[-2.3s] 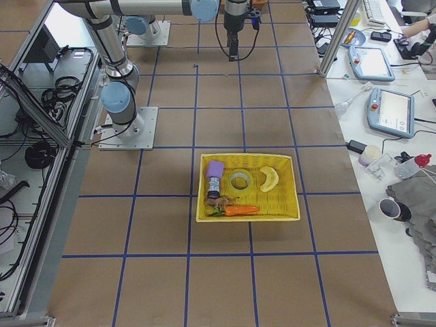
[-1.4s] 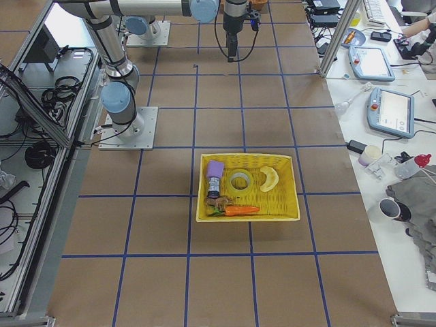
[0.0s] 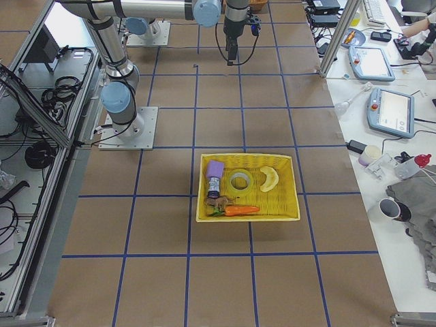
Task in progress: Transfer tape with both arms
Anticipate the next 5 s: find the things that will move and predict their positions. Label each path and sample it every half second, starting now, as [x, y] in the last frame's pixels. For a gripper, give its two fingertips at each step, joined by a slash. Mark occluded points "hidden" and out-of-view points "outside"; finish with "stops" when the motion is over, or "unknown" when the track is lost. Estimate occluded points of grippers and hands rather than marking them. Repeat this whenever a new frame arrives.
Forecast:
yellow tape roll: [240, 182] [240, 182] [240, 182] [240, 182] [240, 182] [240, 182] [241, 180] [245, 173] [250, 167] [255, 145] [256, 111]
robot's right gripper: [228, 52]/[230, 65] [228, 51]/[229, 65] [229, 52]/[230, 65] [247, 76]/[246, 91] [257, 131]/[254, 148] [254, 165]/[248, 180] [249, 168]/[240, 183] [246, 173]/[242, 180] [251, 171]/[249, 174] [258, 134]/[257, 137] [255, 85]/[254, 88]

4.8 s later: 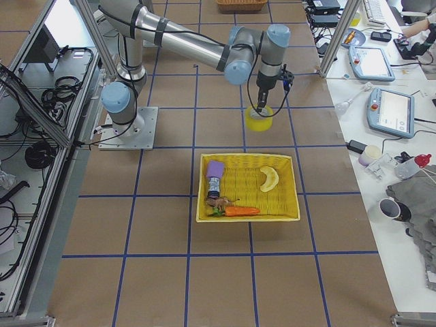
yellow tape roll: [259, 119] [252, 102] [245, 86] [239, 72] [239, 72] [239, 72] [239, 72] [239, 72] hidden hidden hidden
robot's left gripper: outside outside outside [243, 0]/[245, 7] [241, 18]/[249, 22] [235, 34]/[246, 38] [231, 49]/[243, 53] [228, 62]/[239, 68] [234, 68]/[237, 70] [251, 46]/[253, 48] [250, 12]/[250, 14]
robot's right gripper: [259, 107]/[258, 110] [247, 69]/[246, 72] [243, 64]/[242, 67] [243, 64]/[241, 66] [248, 57]/[244, 65] [254, 56]/[251, 66] [245, 53]/[245, 65] [235, 50]/[238, 62] [239, 57]/[241, 70] stops

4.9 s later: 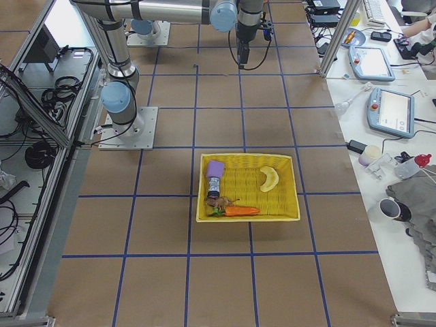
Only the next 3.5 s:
robot's left gripper: [251, 19]/[252, 21] outside outside outside outside outside outside outside
robot's right gripper: [240, 56]/[241, 69] [240, 56]/[241, 69] [239, 56]/[240, 69] [240, 56]/[241, 69] [240, 56]/[241, 69] [240, 55]/[240, 69] [235, 49]/[236, 63] [235, 45]/[235, 59]

